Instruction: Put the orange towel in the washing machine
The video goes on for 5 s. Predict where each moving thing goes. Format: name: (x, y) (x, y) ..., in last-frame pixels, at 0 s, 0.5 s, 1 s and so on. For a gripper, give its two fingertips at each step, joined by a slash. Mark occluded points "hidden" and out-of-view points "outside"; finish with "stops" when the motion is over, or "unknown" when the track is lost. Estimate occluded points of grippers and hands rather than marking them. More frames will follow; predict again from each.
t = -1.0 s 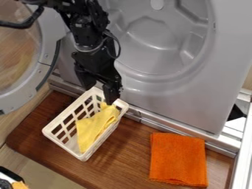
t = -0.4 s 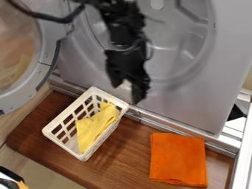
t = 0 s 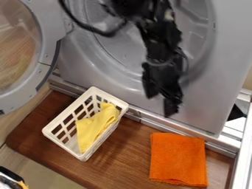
orange towel: (178, 159) (178, 159) (178, 159) (178, 159) (178, 159) (175, 156) (165, 139) (153, 113) (145, 88) (138, 63) (137, 57)
black robot gripper: (150, 98)/(167, 117) (166, 127)/(183, 148) (170, 148)/(186, 171) (167, 158)/(180, 177) (172, 167)/(178, 168) (170, 158)/(176, 160) (161, 132)/(167, 134) (149, 106)/(155, 107) (141, 82)/(146, 83) (132, 58)/(137, 59) (132, 53)/(136, 54)

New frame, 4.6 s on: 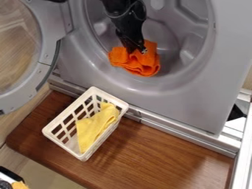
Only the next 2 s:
black robot gripper: (130, 53)/(135, 54) (132, 53)/(136, 55) (132, 55)/(137, 59) (129, 58)/(140, 69) (127, 60)/(143, 79)

